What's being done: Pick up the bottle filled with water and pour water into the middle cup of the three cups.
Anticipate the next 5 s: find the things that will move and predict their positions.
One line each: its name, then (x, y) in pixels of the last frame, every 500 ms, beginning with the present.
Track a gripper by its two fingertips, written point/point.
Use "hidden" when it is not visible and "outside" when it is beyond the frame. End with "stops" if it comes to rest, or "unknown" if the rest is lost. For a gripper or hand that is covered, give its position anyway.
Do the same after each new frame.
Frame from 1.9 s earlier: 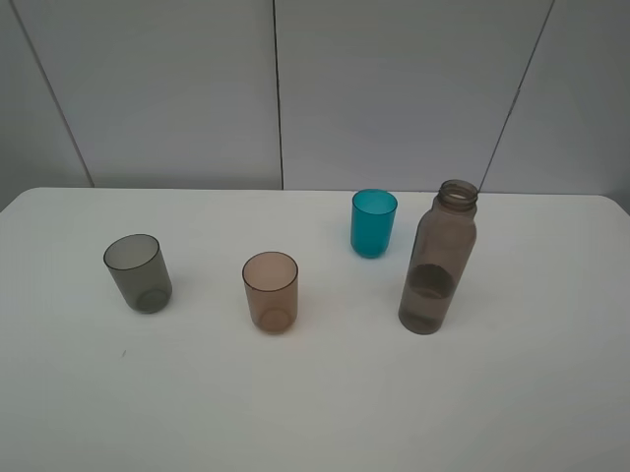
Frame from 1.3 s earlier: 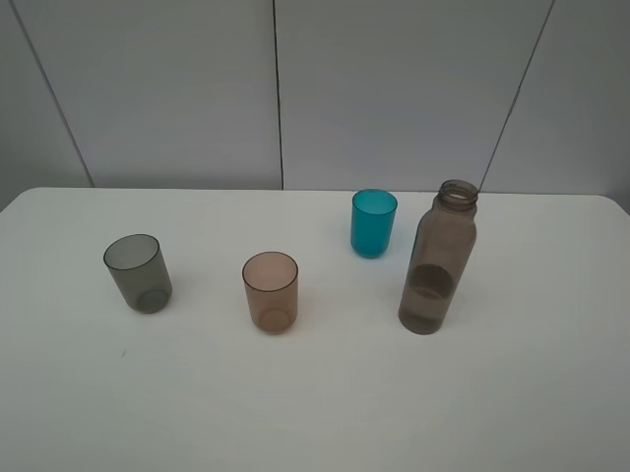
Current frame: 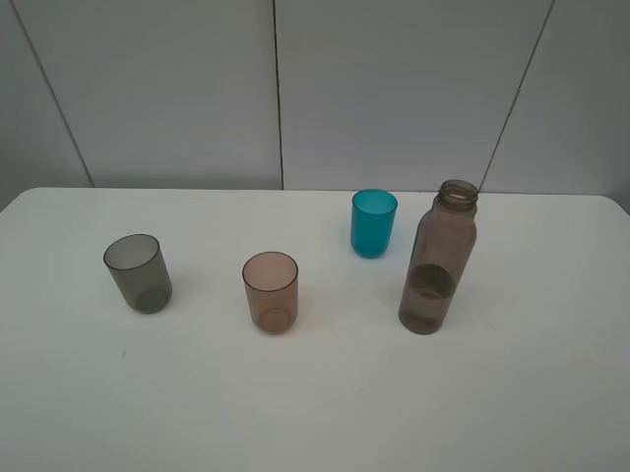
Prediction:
black robot gripper: outside (603, 292)/(600, 278) (498, 304)/(495, 292) (451, 315)/(451, 304) (429, 279)/(438, 269) (409, 245)/(455, 229) (401, 254)/(455, 238) (403, 266)/(457, 246) (400, 271)/(456, 253) (399, 273)/(454, 256) (398, 276)/(453, 257)

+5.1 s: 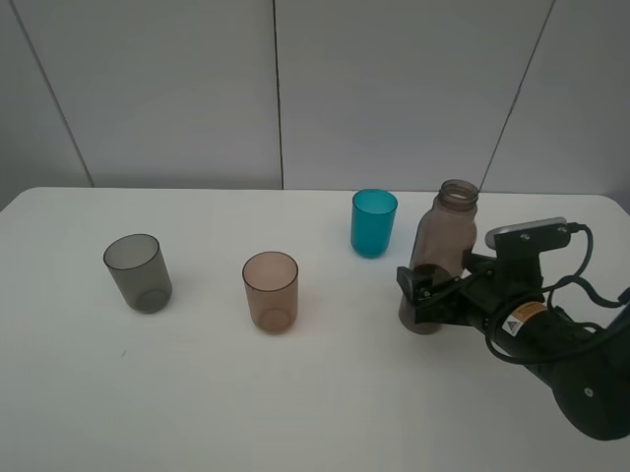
brown translucent bottle: (438, 259) (438, 259) (442, 257) (443, 252) (445, 242) (448, 226) (440, 221) (433, 223) (433, 226) (429, 223) (424, 231)
black robot gripper: (398, 276)/(453, 258) (401, 274)/(452, 259) (407, 272)/(447, 260) (407, 269)/(447, 255) (408, 260)/(450, 245) (410, 248)/(454, 231) (404, 250)/(449, 226) (401, 257)/(444, 227) (404, 260)/(445, 227) (406, 262)/(442, 221) (407, 269)/(440, 223)

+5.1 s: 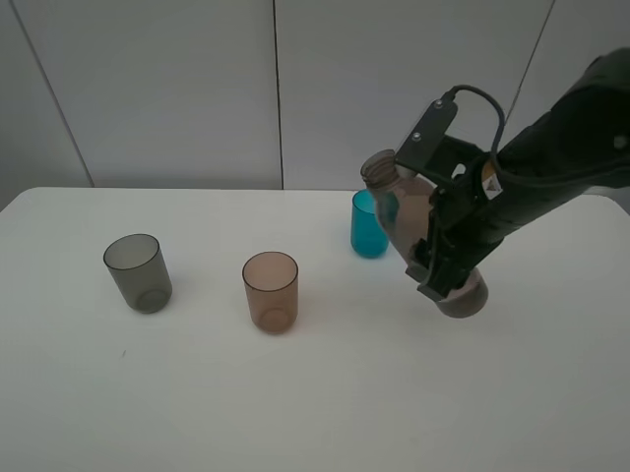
brown translucent bottle: (423, 233) (408, 239) (408, 248) (395, 255) (381, 258) (368, 253) (365, 244) (363, 236) (360, 227) (361, 220) (361, 212)
black robot gripper: (407, 271)/(439, 224) (398, 282)/(423, 233) (397, 289)/(417, 240) (384, 294)/(401, 245) (373, 298)/(386, 248) (366, 298)/(372, 245) (367, 292)/(369, 239) (368, 287)/(366, 234) (370, 281)/(364, 227) (375, 274)/(365, 220) (380, 266)/(366, 213)

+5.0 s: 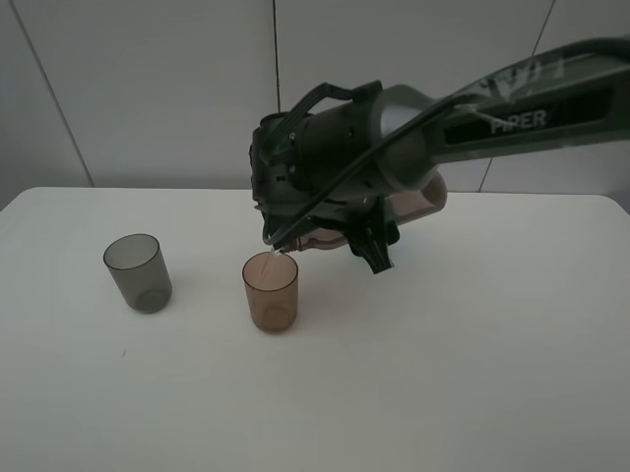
brown translucent bottle: (361, 212) (361, 209) (362, 206) (362, 204) (364, 213) (361, 223) (353, 229) (351, 222) (358, 199) (382, 180) (430, 191)
black robot gripper: (380, 266)/(366, 213) (382, 262)/(367, 210) (384, 259)/(368, 207) (386, 257)/(369, 205) (384, 266)/(370, 213) (378, 275)/(366, 222) (369, 280)/(360, 226) (359, 269)/(363, 217) (345, 236)/(374, 192) (362, 212)/(399, 177) (401, 220)/(442, 195)

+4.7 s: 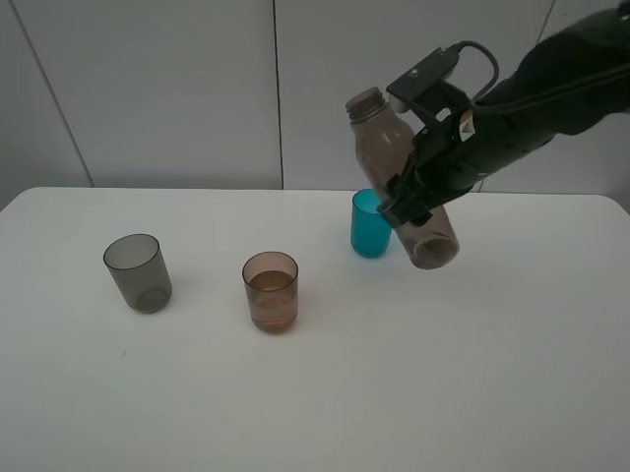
brown translucent bottle: (403, 179) (444, 198) (459, 206) (452, 222) (450, 233) (450, 238) (450, 238) (453, 240) (457, 242) stops
black robot gripper: (380, 211)/(418, 178) (412, 224)/(454, 204) (422, 228)/(468, 211) (418, 243)/(460, 227) (417, 252)/(459, 237) (416, 256)/(459, 241) (416, 256)/(459, 241) (414, 258)/(462, 241) (409, 262)/(468, 242) (420, 265)/(472, 250) (434, 268)/(476, 259)

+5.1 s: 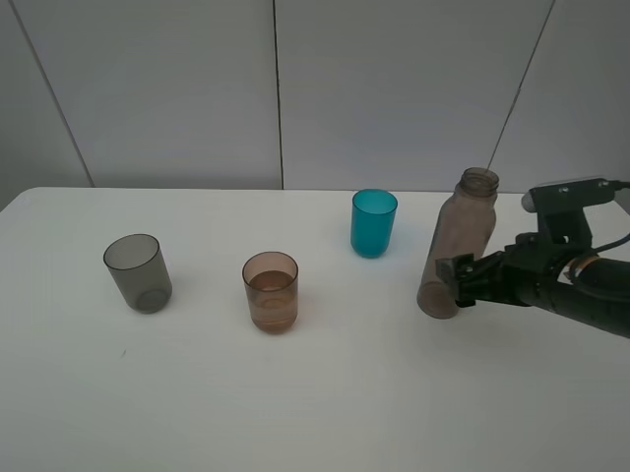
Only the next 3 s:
black robot gripper: (436, 268)/(476, 261) (456, 261)/(470, 255) (529, 232)/(531, 217) outside outside outside outside

